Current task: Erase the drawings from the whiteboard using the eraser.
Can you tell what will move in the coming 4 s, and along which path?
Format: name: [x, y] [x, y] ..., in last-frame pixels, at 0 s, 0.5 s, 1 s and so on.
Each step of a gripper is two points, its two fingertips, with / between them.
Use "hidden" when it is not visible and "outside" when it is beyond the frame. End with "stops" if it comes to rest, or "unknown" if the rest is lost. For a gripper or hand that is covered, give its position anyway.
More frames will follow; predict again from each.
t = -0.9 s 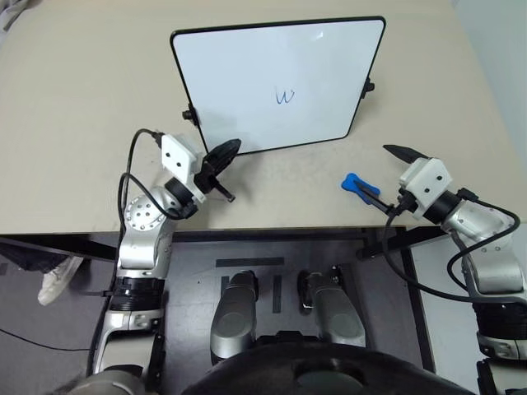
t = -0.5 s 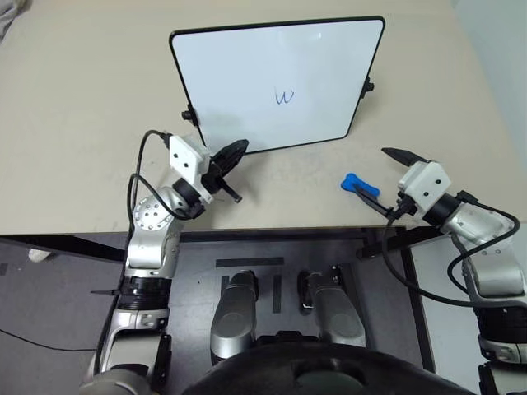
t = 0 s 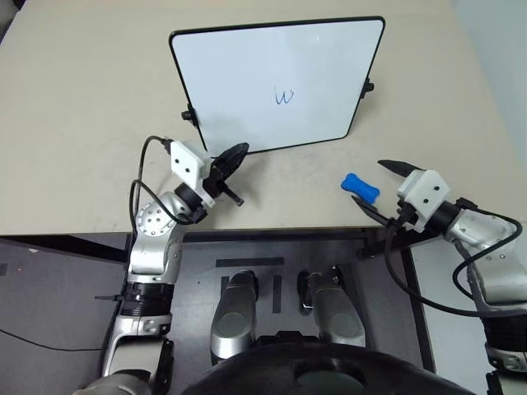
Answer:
blue bone-shaped eraser: [361, 188] [360, 187] [357, 186] [355, 184] [319, 122] [295, 104] [285, 82] [280, 97] [282, 116]
left gripper: [247, 143]/[249, 146] [249, 146]/[252, 149] [255, 144]/[258, 148] [256, 142]/[258, 145] [257, 140]/[259, 144] stops
right gripper: [378, 161]/[351, 195] [369, 176]/[345, 208] [362, 174]/[341, 201] [355, 177]/[347, 188] [317, 115]/[311, 126] [293, 97]/[288, 108] [284, 73]/[279, 87] [279, 89]/[274, 102] [281, 108]/[276, 119]

